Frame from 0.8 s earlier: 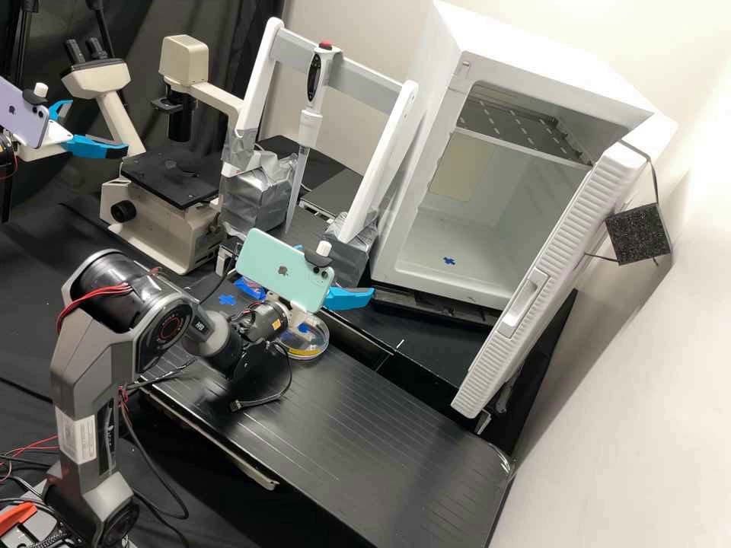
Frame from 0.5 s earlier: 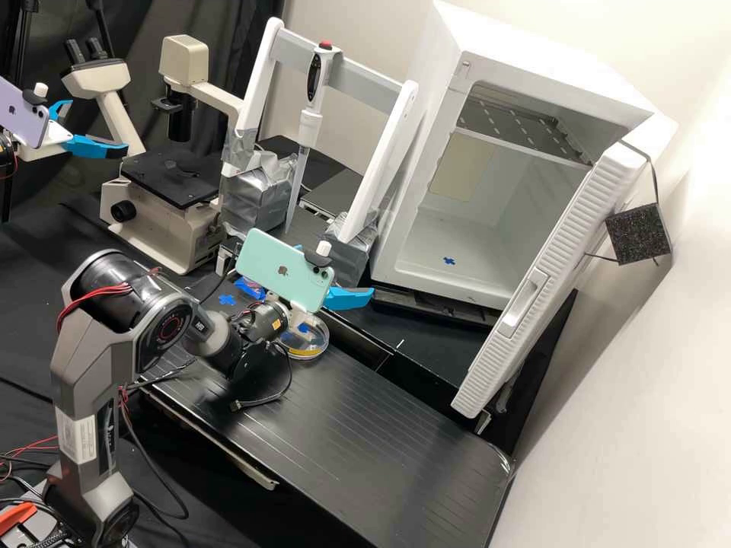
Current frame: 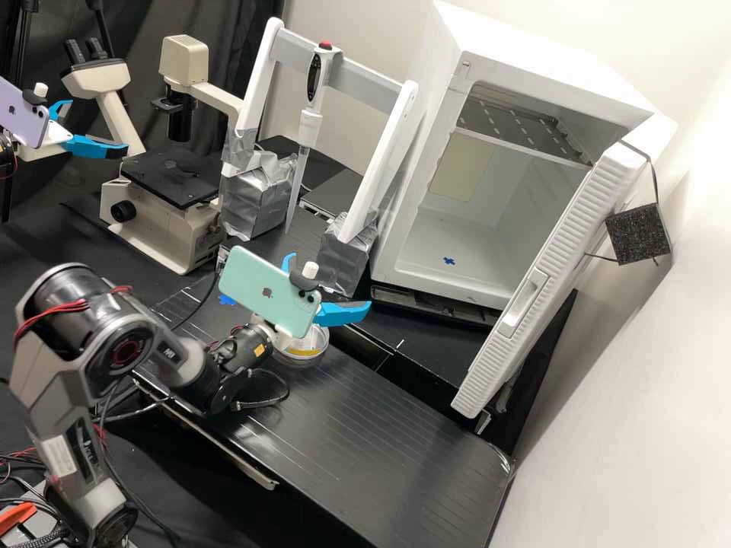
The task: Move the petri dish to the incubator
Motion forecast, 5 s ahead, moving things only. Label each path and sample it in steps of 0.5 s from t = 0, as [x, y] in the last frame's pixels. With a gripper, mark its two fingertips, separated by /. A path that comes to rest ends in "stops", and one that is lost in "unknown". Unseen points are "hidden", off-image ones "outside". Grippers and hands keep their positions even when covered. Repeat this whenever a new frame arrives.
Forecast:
clear petri dish: [304, 336] [304, 336] [304, 336] [304, 335] [304, 334] [304, 333] [309, 329] [347, 312] [416, 283] [460, 267] [470, 263]
robot's right gripper: [366, 307]/[292, 258] [343, 338]/[267, 289] [344, 352]/[269, 301] [337, 346]/[278, 306] [339, 346]/[280, 306] [338, 346]/[279, 306] [345, 348]/[285, 302] [371, 332]/[312, 285] [457, 297]/[405, 250] [498, 285]/[450, 242] [503, 273]/[455, 234]

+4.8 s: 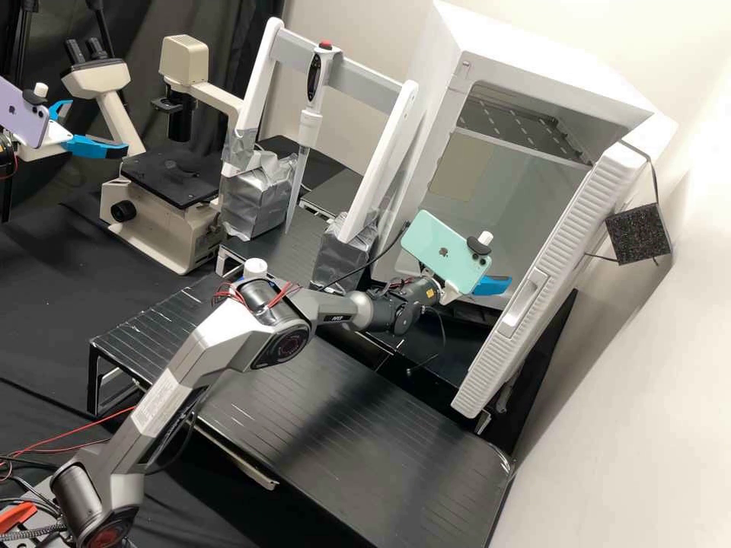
robot's right gripper: [508, 279]/[460, 238] [499, 260]/[451, 222] [502, 256]/[453, 219] [509, 285]/[461, 247] [506, 284]/[457, 247] [499, 276]/[449, 241] [499, 275]/[448, 239] [501, 276]/[435, 235] [498, 279]/[431, 238] [497, 272]/[424, 229] [463, 327]/[394, 265]

